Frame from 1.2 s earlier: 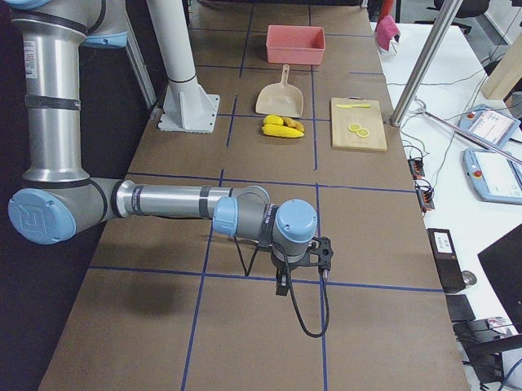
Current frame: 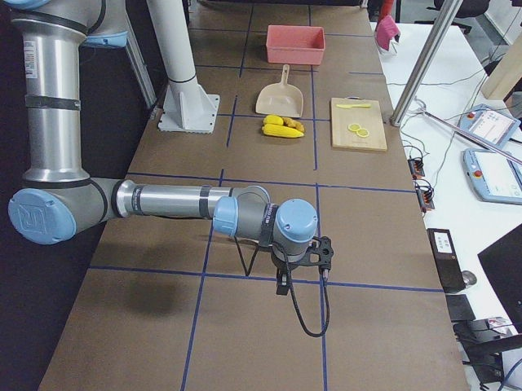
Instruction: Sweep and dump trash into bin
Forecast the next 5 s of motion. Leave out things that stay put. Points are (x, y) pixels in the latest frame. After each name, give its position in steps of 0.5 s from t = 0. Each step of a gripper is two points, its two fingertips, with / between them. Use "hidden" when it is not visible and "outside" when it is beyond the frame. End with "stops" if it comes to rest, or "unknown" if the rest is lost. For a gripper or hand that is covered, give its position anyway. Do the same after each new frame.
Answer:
robot's left gripper: outside/(294, 1) outside/(294, 0) outside/(293, 1) outside/(293, 1) outside/(295, 0) outside (306, 4)/(301, 10) (307, 22)/(298, 27) (309, 28)/(298, 34) stops
robot's right gripper: (283, 256)/(281, 286) (283, 256)/(281, 286) (284, 255)/(282, 286) (284, 255)/(283, 285) (285, 253)/(283, 283) (292, 245)/(292, 274) (301, 229)/(307, 257) (300, 223)/(304, 250) (288, 210)/(286, 236) (261, 214)/(256, 237) (249, 219)/(244, 241)

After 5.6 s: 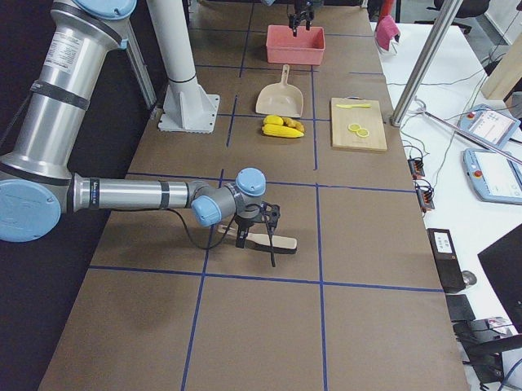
beige hand brush with black bristles: (263, 240) (263, 240) (264, 239) (265, 236) (269, 223) (272, 203) (272, 197) stops
robot's left gripper: (307, 32)/(295, 38) (307, 33)/(295, 38) (307, 33)/(295, 39) (305, 35)/(293, 41) (299, 42)/(284, 45) (290, 57)/(274, 58) (298, 60)/(281, 62) (296, 69)/(279, 70) (297, 73)/(281, 74) (294, 77)/(278, 78) (292, 79)/(277, 80)
robot's right gripper: (246, 223)/(241, 244) (245, 226)/(241, 245) (243, 232)/(240, 245) (244, 230)/(243, 236) (249, 215)/(249, 221) (251, 196)/(251, 202) (252, 192)/(251, 197) stops

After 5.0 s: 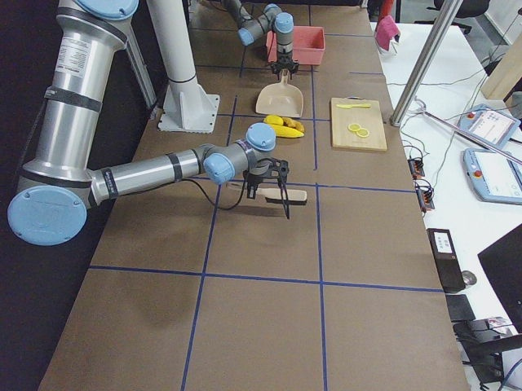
beige hand brush with black bristles: (272, 195) (272, 193) (272, 190) (271, 177) (270, 165) (268, 153) (266, 141) (269, 135) (273, 128) (275, 122) (275, 115)
yellow corn cob: (283, 131) (283, 131) (283, 131) (283, 131) (283, 131) (283, 131) (283, 131) (284, 128) (286, 124) (287, 120) (288, 113)
yellow lemon-like toy: (273, 121) (273, 121) (273, 121) (273, 121) (273, 121) (273, 121) (273, 121) (274, 118) (274, 116) (275, 112) (274, 105)
brown ginger piece: (294, 125) (294, 125) (294, 125) (294, 125) (294, 125) (294, 125) (294, 125) (296, 122) (297, 120) (297, 115) (297, 108)
robot's right gripper: (252, 190)/(251, 196) (251, 188)/(250, 194) (252, 186)/(251, 192) (254, 170)/(253, 176) (256, 156)/(255, 161) (254, 143)/(253, 147) (249, 138)/(248, 141) (249, 136)/(248, 139) (253, 129)/(253, 132) (257, 122)/(257, 125) (258, 115)/(258, 118)

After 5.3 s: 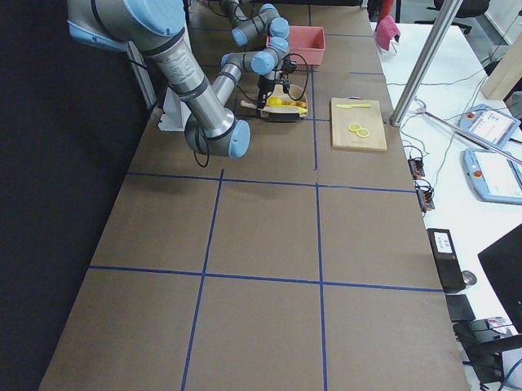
beige hand brush with black bristles: (276, 111) (276, 109) (277, 107) (278, 104) (279, 105) (280, 105) (280, 106) (283, 104) (288, 104) (294, 106) (303, 113)
beige dustpan: (284, 99) (284, 99) (283, 99) (283, 99) (282, 101) (281, 102) (280, 103) (280, 102) (281, 100) (283, 96) (299, 82)
yellow corn cob: (288, 109) (287, 108) (286, 107) (285, 106) (283, 108) (282, 109) (282, 110) (281, 109) (281, 106) (283, 102) (299, 89)
robot's left gripper: (287, 79)/(281, 79) (287, 79)/(281, 80) (286, 80)/(280, 80) (286, 81)/(280, 81) (285, 84)/(279, 84) (284, 84)/(278, 84) (283, 85)/(277, 86) (281, 87)/(275, 87) (279, 87)/(273, 87) (282, 84)/(276, 84) (290, 73)/(285, 73)
robot's right gripper: (257, 111)/(257, 114) (260, 107)/(260, 109) (260, 103)/(260, 106) (261, 103)/(261, 107) (263, 102)/(263, 105) (262, 105)/(263, 109) (262, 106)/(263, 109) (264, 103)/(264, 107) (267, 102)/(267, 106) (274, 105)/(275, 110) (281, 111)/(281, 116)

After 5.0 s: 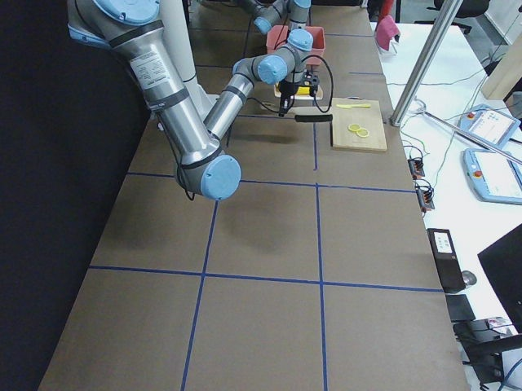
beige hand brush with black bristles: (303, 113) (308, 125) (312, 137) (304, 153) (297, 169) (290, 185) (284, 191) (279, 198) (271, 204) (268, 205) (266, 205)
beige dustpan: (299, 82) (304, 51) (310, 22) (309, 15) (308, 8) (307, 2) (305, 3) (303, 5) (303, 5) (301, 6) (299, 7)
yellow corn cob: (299, 90) (305, 57) (311, 26) (310, 19) (309, 12) (308, 4) (307, 6) (306, 10) (316, 40) (317, 44) (317, 46)
yellow lemon-like toy: hidden hidden (299, 22) (299, 15) (299, 8) (299, 1) (296, 3) (295, 6) (298, 23) hidden hidden
brown ginger piece: hidden hidden (315, 23) hidden hidden hidden hidden hidden (303, 15) hidden hidden
robot's left gripper: (290, 73)/(284, 73) (293, 49)/(288, 49) (292, 16)/(287, 17) outside outside outside outside outside outside outside outside
robot's right gripper: (281, 111)/(281, 116) (288, 118)/(287, 123) (290, 135)/(290, 140) (287, 154)/(287, 159) (275, 172)/(274, 177) (265, 182)/(265, 188) (260, 185)/(258, 191) (252, 193)/(251, 199) (247, 198)/(246, 204) stops

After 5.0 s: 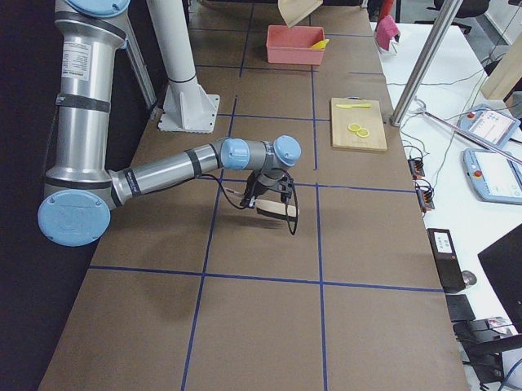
beige hand brush with black bristles: (266, 205) (269, 212) (272, 218) stops
beige dustpan: (299, 7) (299, 8) (299, 9) (300, 10) (302, 11) (302, 12) (299, 20) (291, 38) (284, 55) (284, 74) (285, 88)
robot's left gripper: outside outside outside outside outside outside outside/(282, 1) (284, 18)/(278, 19) (283, 41)/(277, 42) (287, 62)/(281, 62) (288, 73)/(282, 73)
robot's right gripper: (244, 199)/(243, 205) (245, 203)/(244, 209) (251, 212)/(250, 217) (249, 213)/(248, 218) (247, 214)/(246, 219) (247, 210)/(245, 222) (259, 197)/(256, 217) (283, 184)/(280, 206) (297, 174)/(295, 196) (300, 171)/(298, 194) (300, 171)/(299, 194)

